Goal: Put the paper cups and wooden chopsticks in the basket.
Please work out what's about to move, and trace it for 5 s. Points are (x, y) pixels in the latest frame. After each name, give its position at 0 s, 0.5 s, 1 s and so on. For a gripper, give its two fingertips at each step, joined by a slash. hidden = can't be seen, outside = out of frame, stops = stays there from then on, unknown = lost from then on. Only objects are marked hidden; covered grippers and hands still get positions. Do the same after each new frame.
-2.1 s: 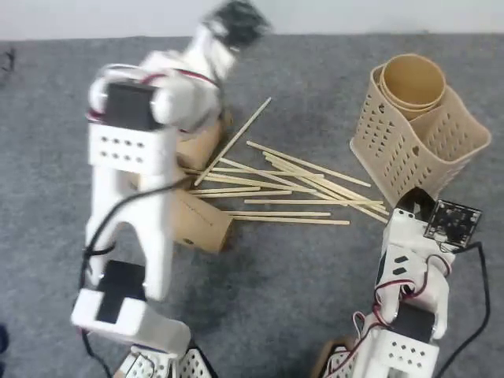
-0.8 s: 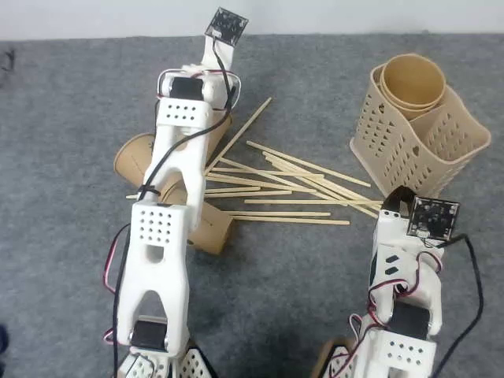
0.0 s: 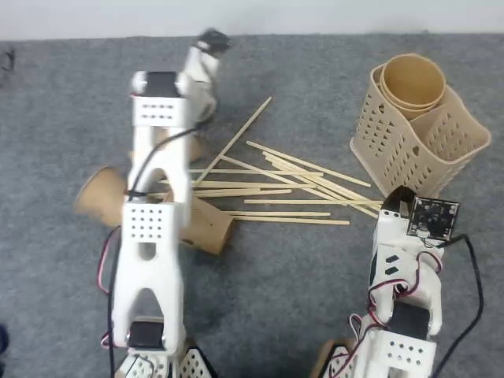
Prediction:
brown paper cup: (167, 148) (139, 148) (140, 148) (140, 154) (123, 174) (87, 196) (68, 209) stops
brown paper cup: (114, 199) (88, 243) (90, 246) (90, 243) (90, 244) (87, 265) (81, 300) (80, 313) (75, 315) (73, 320) (79, 325)
left gripper: (178, 131)/(190, 135) (118, 122)/(133, 122) (100, 123)/(115, 126) (128, 124)/(143, 129) (118, 146)/(132, 153) (66, 164)/(78, 171) (29, 176)/(41, 183) outside outside (22, 320)/(32, 329) (32, 320)/(43, 329)
right gripper: (400, 187)/(406, 187) (400, 187)/(406, 187) (392, 186)/(398, 186) (392, 186)/(398, 186) (391, 186)/(397, 186) (389, 186)/(395, 186) (389, 186)/(395, 186) (389, 186)/(395, 186) (389, 186)/(395, 186) (386, 186)/(391, 186) (381, 185)/(387, 185)

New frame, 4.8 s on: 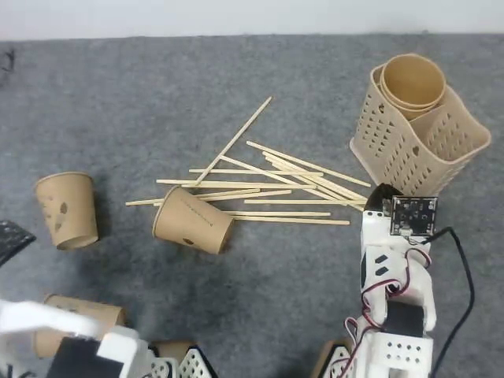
brown paper cup: (79, 325) (80, 324) (104, 309) (106, 308) (108, 307) (108, 307) (106, 308) (105, 308) (105, 308) (100, 285) (139, 176)
left gripper: (25, 324)/(36, 334) (43, 313)/(52, 323) (75, 282)/(83, 294) (90, 286)/(100, 299) (99, 283)/(109, 298) (104, 276)/(114, 292) (90, 278)/(100, 295) (91, 281)/(100, 298) (94, 284)/(99, 293) (88, 265)/(94, 272) (115, 163)/(120, 180)

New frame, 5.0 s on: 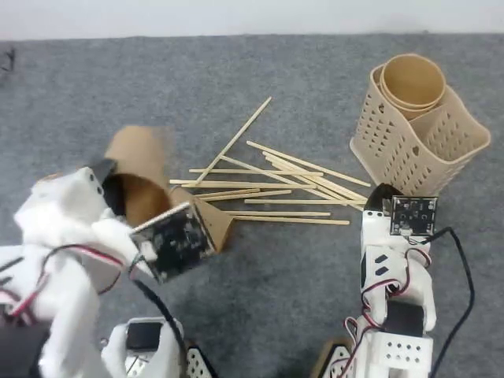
brown paper cup: (139, 176) (235, 85) (392, 57) (439, 60) (439, 74) (430, 75) (414, 80) stops
brown paper cup: (192, 220) (192, 220) (192, 220) (192, 220) (192, 220) (192, 220) (192, 220) (192, 220) (192, 220) (194, 221) (210, 227)
left gripper: (115, 163)/(120, 180) (199, 74)/(208, 81) (355, 54)/(364, 61) (402, 57)/(411, 63) (407, 68)/(428, 74) (399, 62)/(438, 72) (332, 75)/(367, 86) (211, 110)/(238, 121) (114, 145)/(134, 155) (119, 180)/(136, 190) (173, 207)/(186, 215)

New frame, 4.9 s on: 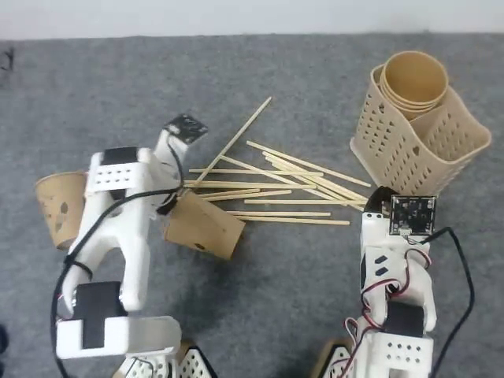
brown paper cup: (203, 225) (239, 236) (252, 240) (252, 240) (262, 224) (288, 182) (313, 140) (363, 121) (413, 102) (438, 88) (425, 81)
left gripper: (161, 206)/(175, 214) (218, 211)/(231, 220) (228, 204)/(243, 216) (223, 206)/(238, 221) (236, 199)/(249, 215) (259, 161)/(270, 173) (283, 124)/(291, 131) (332, 107)/(340, 113) (381, 90)/(389, 96) (394, 84)/(405, 92) (354, 97)/(371, 109)

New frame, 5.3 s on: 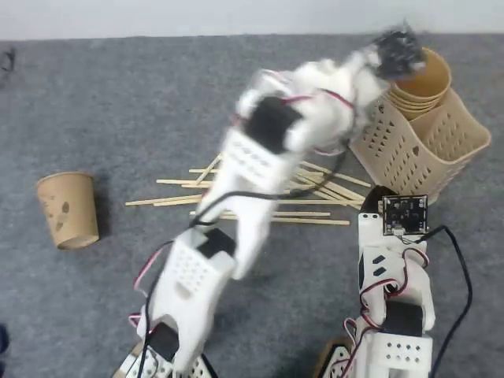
brown paper cup: (68, 209) (68, 209) (68, 209) (68, 209) (75, 219) (84, 234) (95, 263) (101, 281) (101, 283) (99, 283) (96, 283)
left gripper: (329, 104)/(350, 119) (139, 102)/(160, 115) (43, 139)/(60, 151) (42, 158)/(56, 169) (47, 180)/(61, 192) (56, 200)/(68, 211) (78, 234)/(91, 246) (83, 258)/(95, 273) (78, 264)/(89, 279) (76, 261)/(88, 275) (75, 257)/(88, 269)

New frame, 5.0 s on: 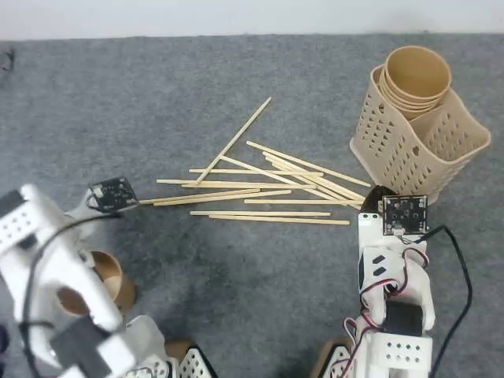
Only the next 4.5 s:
brown paper cup: (96, 283) (94, 280) (138, 236) (242, 151) (355, 79) (429, 53) (447, 71) (439, 81) (428, 79) (416, 77)
left gripper: (75, 257)/(88, 269) (76, 249)/(83, 256) (121, 213)/(127, 220) (216, 132)/(224, 140) (322, 67)/(331, 74) (392, 45)/(402, 51) (412, 61)/(421, 68) (403, 70)/(417, 74) (387, 66)/(410, 68) (371, 63)/(403, 62)

